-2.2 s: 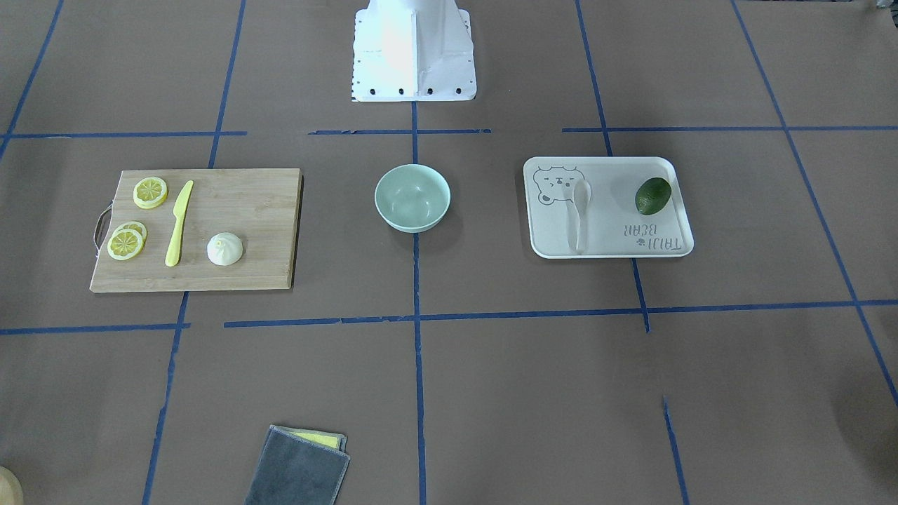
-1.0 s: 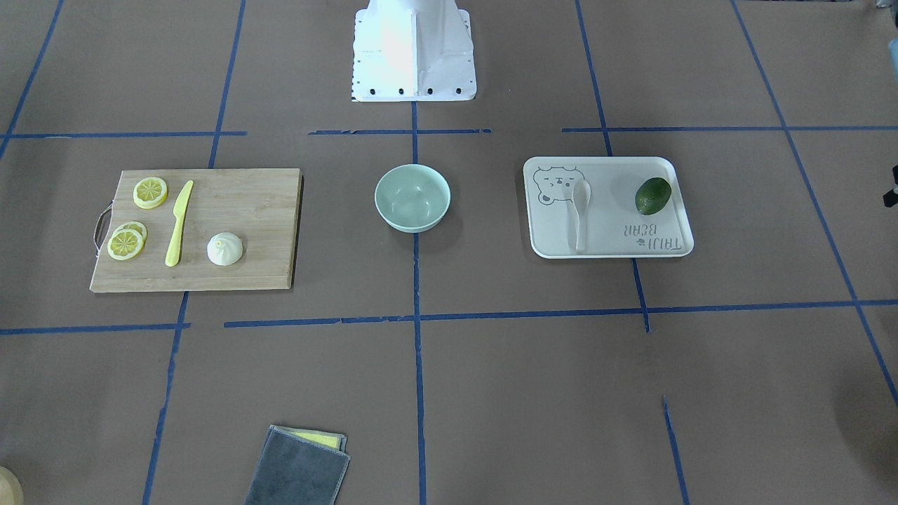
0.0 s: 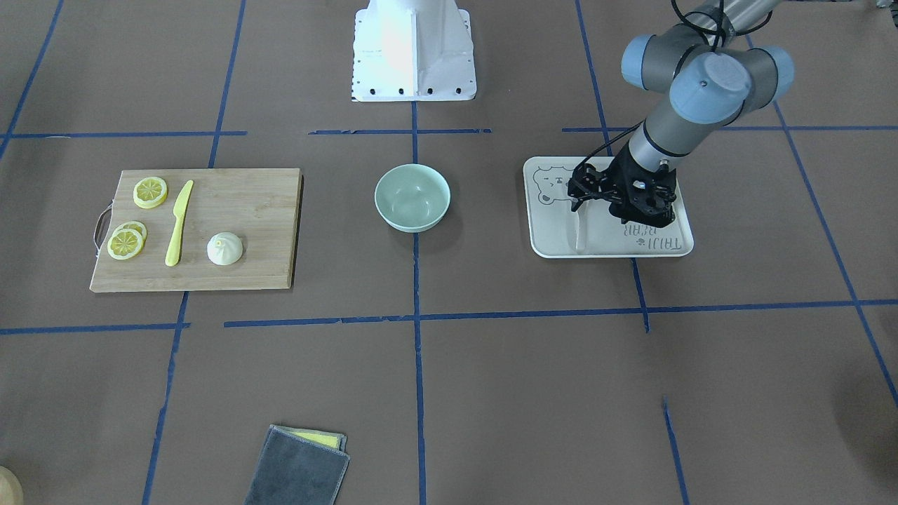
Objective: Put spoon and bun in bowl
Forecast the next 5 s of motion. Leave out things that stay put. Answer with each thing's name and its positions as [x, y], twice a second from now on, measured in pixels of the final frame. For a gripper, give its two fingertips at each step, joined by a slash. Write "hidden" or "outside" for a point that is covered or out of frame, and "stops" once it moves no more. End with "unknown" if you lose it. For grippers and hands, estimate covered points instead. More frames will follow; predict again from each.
white spoon: [579, 213] [579, 213] [579, 214] [578, 214] [568, 215] [508, 215] [452, 216] [417, 217] stops
robot's left gripper: [621, 222]/[575, 210] [610, 230]/[568, 221] [602, 229]/[563, 221] [590, 231]/[566, 226] [574, 226]/[566, 224] [510, 227]/[501, 226] [429, 219]/[419, 217] [421, 216]/[403, 213] [486, 224]/[434, 211] [591, 234]/[537, 218] [615, 232]/[561, 217]
robot's right gripper: outside outside outside outside outside outside outside outside [43, 199]/outside [187, 209]/[136, 222] [245, 232]/[197, 241]

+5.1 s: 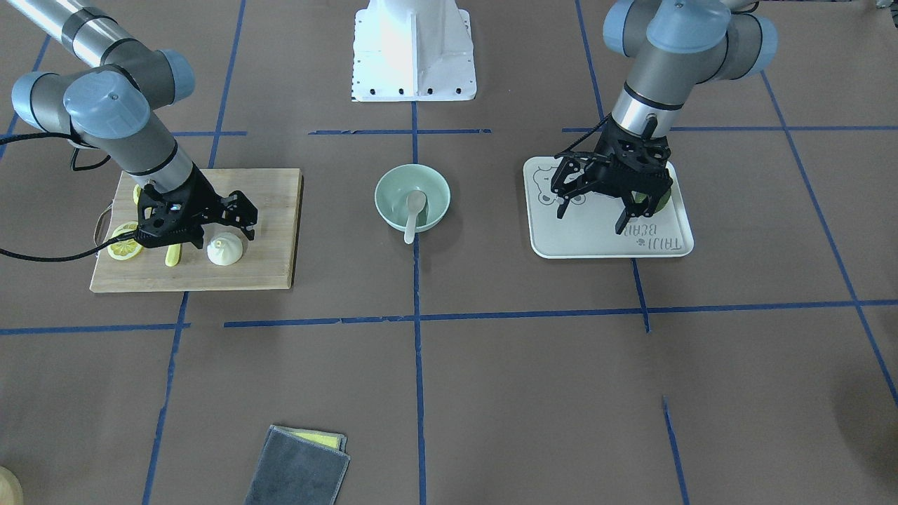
white bun: [224, 248] [258, 236] [292, 223] [326, 211] [351, 197] [376, 183] [399, 175] [412, 185] [422, 192] stops
robot's left gripper: [615, 232]/[561, 217] [614, 234]/[560, 219] [614, 234]/[560, 219] [623, 228]/[569, 212] [628, 225]/[573, 210] [628, 226]/[574, 212] [628, 226]/[574, 212] [630, 225]/[576, 211] [654, 219]/[599, 203] [791, 227]/[731, 204] outside
robot's right gripper: [248, 239]/[201, 247] [246, 251]/[202, 258] [246, 249]/[224, 252] [338, 213]/[330, 213] [405, 182]/[398, 183] [419, 179]/[393, 181] [426, 180]/[391, 183] [427, 179]/[391, 183] [364, 181]/[327, 184] [167, 193]/[125, 199] outside

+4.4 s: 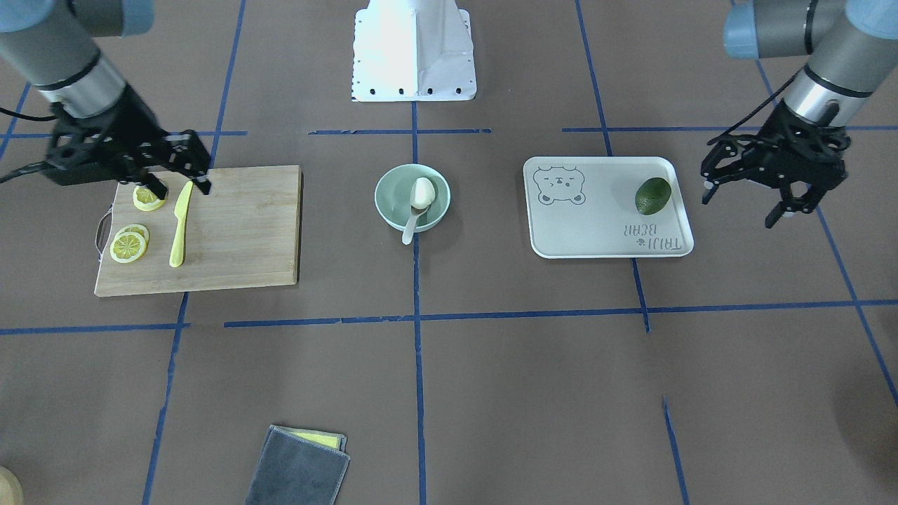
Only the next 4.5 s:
robot's left gripper: [762, 226]/[704, 204] outside/[884, 208] outside outside outside outside outside outside outside outside
robot's right gripper: [210, 191]/[169, 196] outside outside outside outside outside outside outside outside outside

